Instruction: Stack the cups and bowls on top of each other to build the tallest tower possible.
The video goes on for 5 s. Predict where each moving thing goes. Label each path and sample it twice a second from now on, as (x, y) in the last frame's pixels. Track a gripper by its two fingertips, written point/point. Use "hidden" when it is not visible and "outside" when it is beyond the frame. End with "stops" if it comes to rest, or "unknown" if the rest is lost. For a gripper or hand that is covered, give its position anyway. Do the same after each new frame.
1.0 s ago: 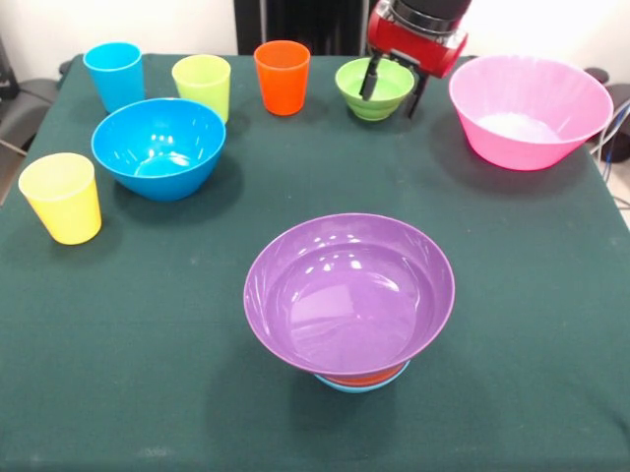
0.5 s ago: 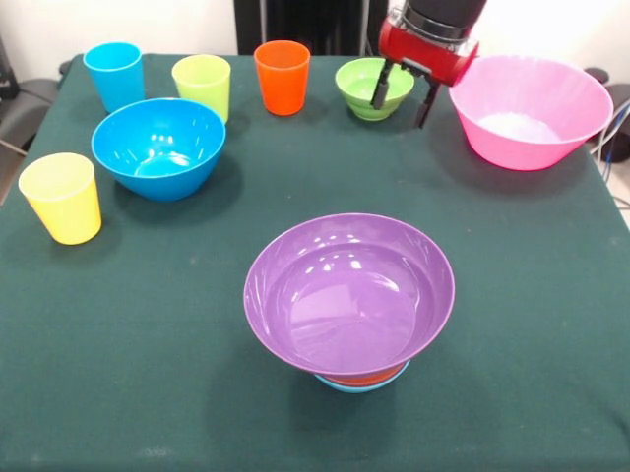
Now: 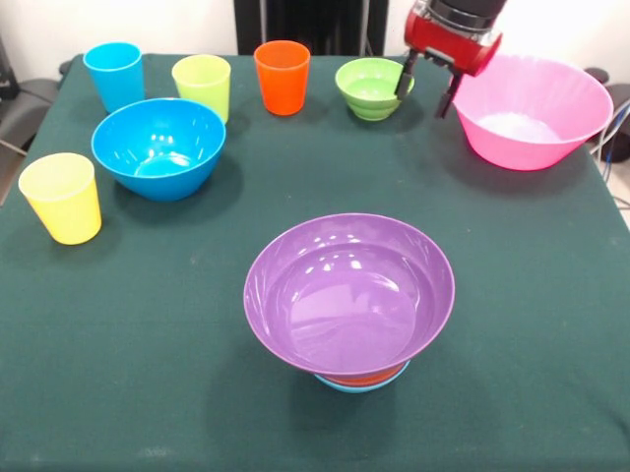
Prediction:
red robot gripper with black fingers: (400, 97)/(440, 116) (401, 88)/(440, 107) (376, 87)/(415, 108) (356, 94)/(395, 115) (349, 111)/(386, 130) (355, 110)/(393, 131) (379, 90)/(418, 109) (381, 70)/(419, 88) (360, 59)/(396, 76) (350, 54)/(385, 70) (357, 56)/(392, 72)

